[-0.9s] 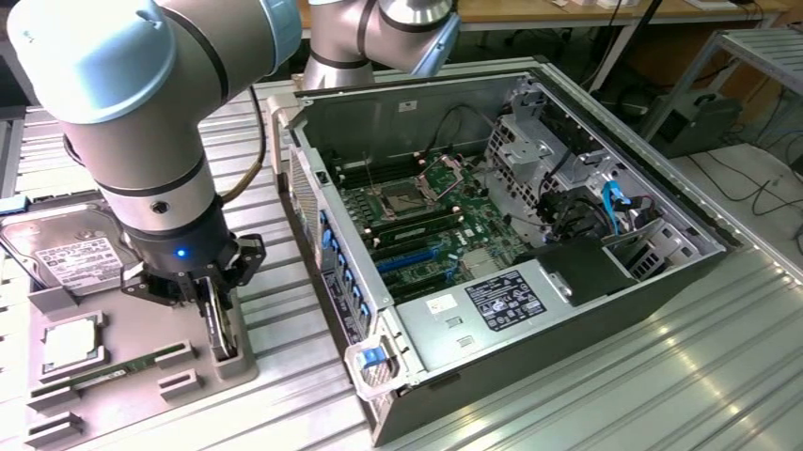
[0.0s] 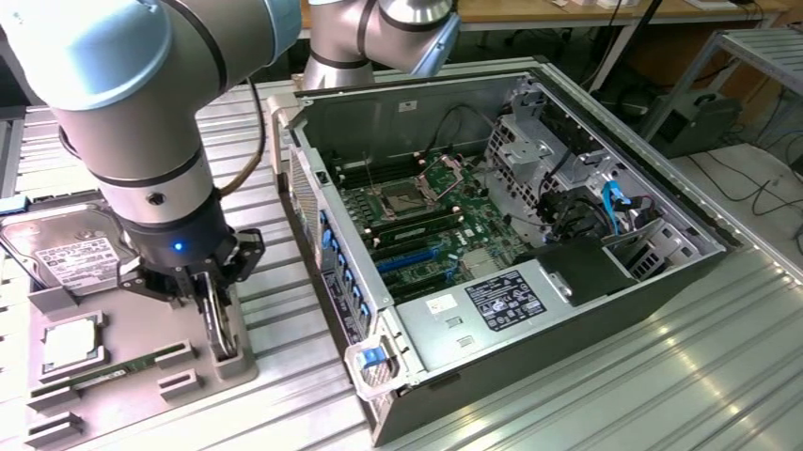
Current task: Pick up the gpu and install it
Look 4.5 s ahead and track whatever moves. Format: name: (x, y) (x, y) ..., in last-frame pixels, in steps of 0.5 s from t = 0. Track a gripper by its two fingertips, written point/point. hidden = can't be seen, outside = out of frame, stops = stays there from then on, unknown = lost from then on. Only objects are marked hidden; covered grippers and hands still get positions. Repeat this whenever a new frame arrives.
graphics card: (213, 307) (207, 298) (202, 288) (197, 277) (191, 259) (186, 242) (180, 224) (174, 206) (165, 187) (156, 168)
gripper: (223, 302)/(206, 307) (220, 294)/(202, 299) (216, 282)/(197, 288) (212, 270)/(192, 275) (208, 258)/(187, 263) (202, 243)/(180, 248) (195, 222)/(172, 227) (189, 205)/(164, 210) (183, 186)/(156, 191) (176, 168)/(149, 173)

